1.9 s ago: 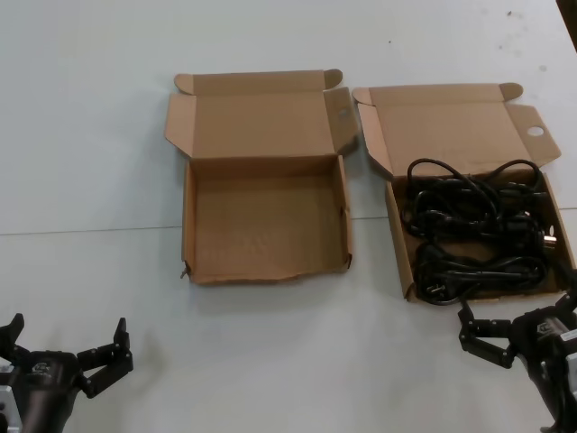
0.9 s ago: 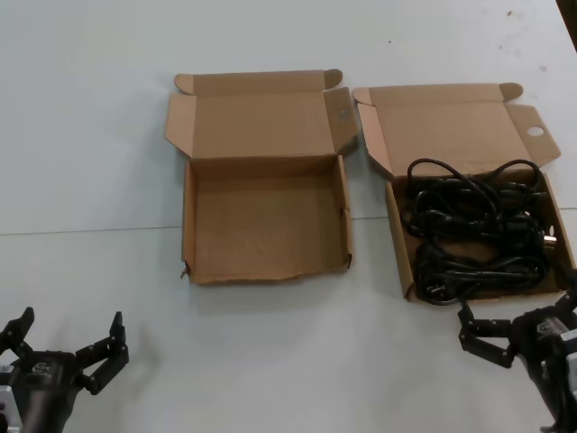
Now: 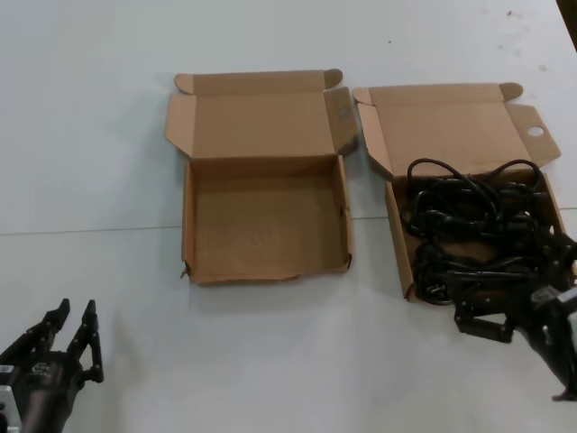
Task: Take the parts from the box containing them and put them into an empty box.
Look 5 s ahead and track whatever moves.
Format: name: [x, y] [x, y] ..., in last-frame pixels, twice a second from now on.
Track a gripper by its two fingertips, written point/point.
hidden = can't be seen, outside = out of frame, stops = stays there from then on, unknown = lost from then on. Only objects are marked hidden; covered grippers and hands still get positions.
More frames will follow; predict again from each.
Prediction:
bundled black power cord: [480, 273] [480, 273] [480, 273] [480, 273] [480, 273] [480, 273] [480, 273] [480, 273] [479, 271] [478, 268] [476, 258]
right gripper: [446, 271]/[538, 227] [438, 263]/[505, 193] [444, 272]/[464, 186] [452, 285]/[448, 186] [461, 301]/[451, 194] [462, 323]/[450, 213] [451, 328]/[443, 227] [446, 318]/[442, 245] [442, 299]/[441, 260] [441, 283]/[439, 264] [442, 265]/[441, 250]

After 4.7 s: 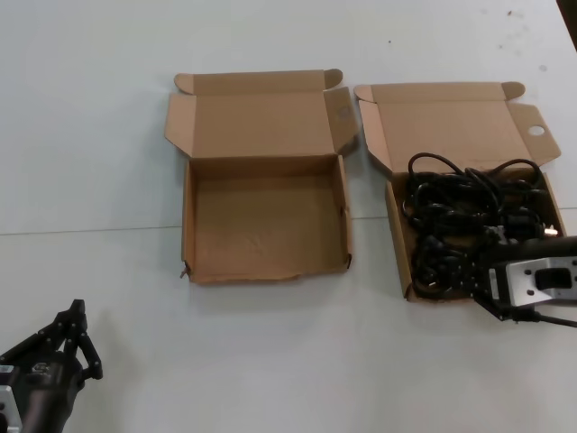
bundled black power cord: [477, 267] [476, 253] [446, 192] [385, 156] [303, 135] [285, 173] [287, 195] [273, 249] [272, 240] stops
tangled pile of black power cords: [477, 201] [477, 200] [474, 207] [478, 216] [486, 226] stops
left gripper: [77, 300]/[82, 300] [77, 300]/[82, 300] [77, 300]/[82, 300] [77, 300]/[82, 300] [77, 300]/[82, 300] [77, 300]/[82, 300] [77, 300]/[82, 300] [77, 300]/[82, 300] [77, 300]/[82, 300] [77, 300]/[83, 300] [64, 300]/[94, 301]
right gripper: [440, 279]/[439, 263] [443, 255]/[442, 241] [412, 190]/[413, 176] [353, 151]/[354, 139] [274, 131]/[275, 119] [261, 170]/[263, 160] [261, 193]/[263, 183] [257, 205]/[260, 178] [273, 189]/[288, 116] [286, 182]/[341, 87] [302, 194]/[368, 97]

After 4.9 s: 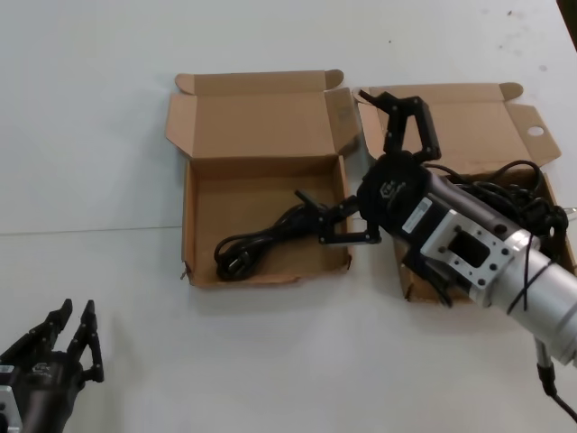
left gripper: [68, 300]/[91, 300] [48, 302]/[108, 305] [28, 309]/[120, 313] [25, 312]/[121, 315] [22, 314]/[122, 317] stops
right gripper: [296, 191]/[360, 92] [327, 206]/[402, 118] [361, 221]/[445, 150] [399, 249]/[488, 192] [438, 277]/[530, 234] [461, 294]/[556, 259] stops

